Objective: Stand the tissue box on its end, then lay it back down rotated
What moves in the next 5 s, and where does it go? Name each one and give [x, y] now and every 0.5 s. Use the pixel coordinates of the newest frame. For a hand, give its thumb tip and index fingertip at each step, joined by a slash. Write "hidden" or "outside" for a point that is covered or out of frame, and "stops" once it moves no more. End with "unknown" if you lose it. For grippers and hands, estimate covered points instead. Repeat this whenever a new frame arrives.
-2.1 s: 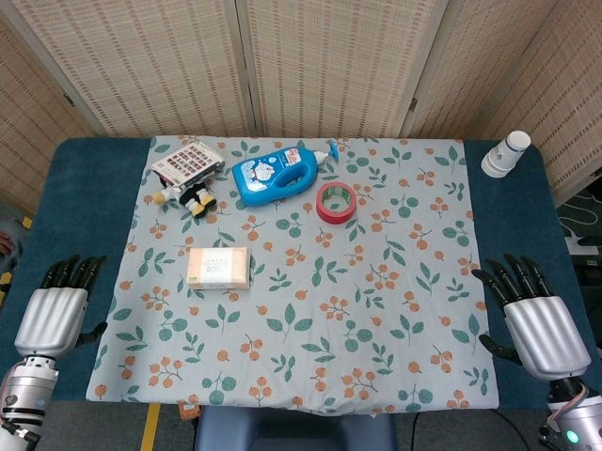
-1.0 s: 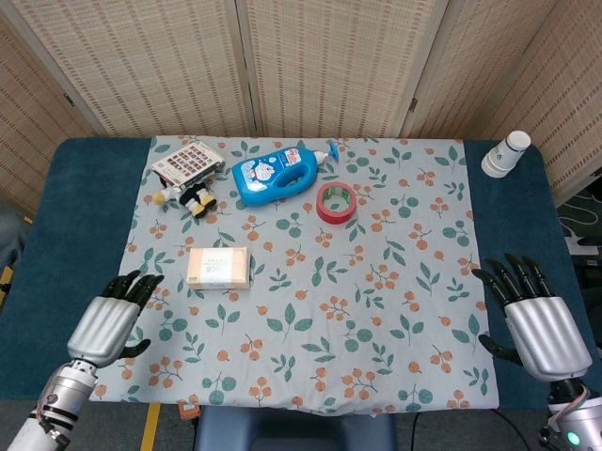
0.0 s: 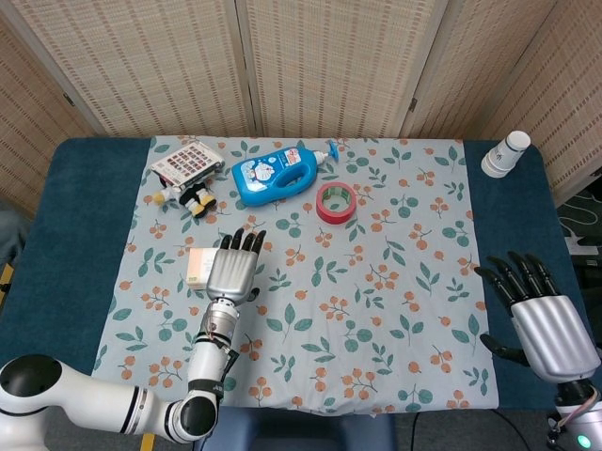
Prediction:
peach and white tissue pack: [218, 268] [218, 268] [218, 268] [218, 268] [222, 266] [251, 242] [227, 242] [210, 254] [209, 259] [206, 262] [205, 263]
left robot hand: [259, 289]/[264, 230] [252, 294]/[265, 238] [241, 291]/[254, 236] [233, 292]/[242, 239] [235, 288]/[242, 240] [265, 263]/[253, 218] [237, 257]/[210, 218] [219, 265]/[192, 230] [219, 269]/[191, 235] [221, 276]/[188, 230] [212, 275]/[176, 224]
right robot hand: [481, 335]/[474, 269] [484, 335]/[480, 267] [487, 332]/[485, 264] [487, 332]/[484, 264] [488, 331]/[486, 263] [486, 331]/[482, 264] [484, 330]/[479, 264] [483, 329]/[478, 264] [483, 328]/[478, 263] [482, 328]/[477, 263] [479, 328]/[472, 264]

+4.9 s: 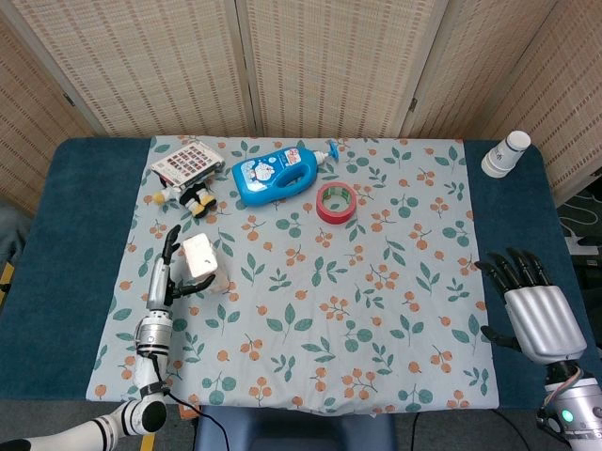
left robot hand: [214, 275]/[180, 225] [194, 273]/[155, 217] [206, 270]/[190, 196] [220, 286]/[220, 215] [219, 287]/[222, 219] [213, 287]/[212, 221] [212, 285]/[208, 221] [214, 282]/[208, 219] [213, 278]/[206, 219] [210, 277]/[203, 225] [214, 271]/[206, 221]
right robot hand: [481, 328]/[474, 263] [467, 331]/[456, 267] [465, 333]/[455, 268] [468, 333]/[460, 267] [471, 332]/[463, 266] [472, 331]/[465, 264] [473, 330]/[466, 263] [475, 329]/[468, 262] stops

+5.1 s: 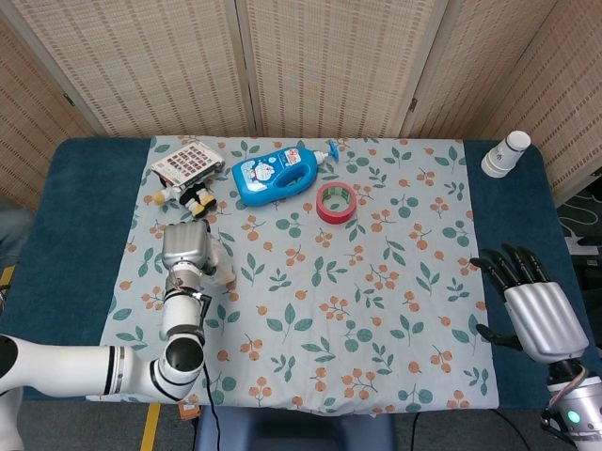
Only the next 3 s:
peach and white tissue pack: [208, 257] [237, 235] [242, 230] [228, 255] [224, 269] [224, 274] [225, 277]
left robot hand: [214, 270]/[207, 221] [234, 251]/[223, 210] [230, 251]/[215, 214] [216, 275]/[201, 241] [214, 287]/[199, 255] [213, 295]/[198, 258] [210, 296]/[188, 247]

